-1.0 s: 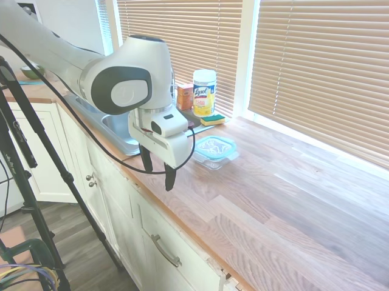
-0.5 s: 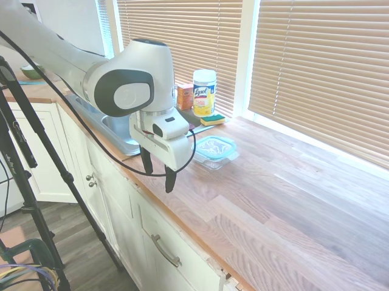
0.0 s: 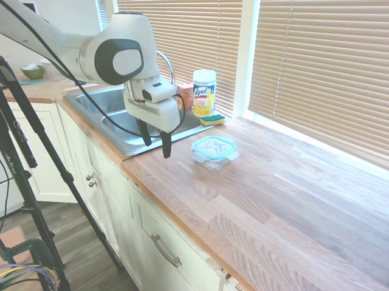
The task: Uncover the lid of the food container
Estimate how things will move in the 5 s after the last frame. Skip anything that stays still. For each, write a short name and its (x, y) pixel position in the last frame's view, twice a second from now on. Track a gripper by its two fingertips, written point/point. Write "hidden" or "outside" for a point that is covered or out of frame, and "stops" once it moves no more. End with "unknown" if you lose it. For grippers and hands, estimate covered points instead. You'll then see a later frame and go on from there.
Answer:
clear lid with turquoise rim: (214, 147) (214, 147) (214, 147) (214, 147) (214, 147) (214, 147) (214, 147) (216, 147) (217, 146) (221, 144) (229, 140)
gripper: (167, 152)/(151, 143) (179, 132)/(164, 131) (189, 131)/(175, 137) (195, 130)/(185, 140) (203, 132)/(194, 143) (202, 133)/(193, 146) (200, 134)/(193, 146) (199, 137)/(194, 144) (197, 136)/(197, 137) (198, 133)/(198, 133) (214, 120)/(214, 120)

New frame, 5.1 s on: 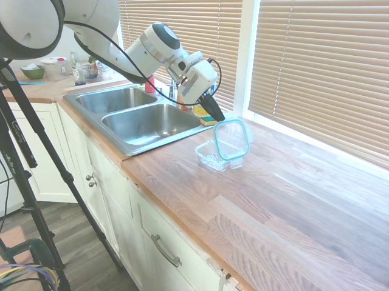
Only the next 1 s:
clear lid with turquoise rim: (232, 139) (241, 145) (250, 169)
gripper: (220, 118)/(220, 118) (240, 121)/(240, 121) (255, 159)/(255, 159)

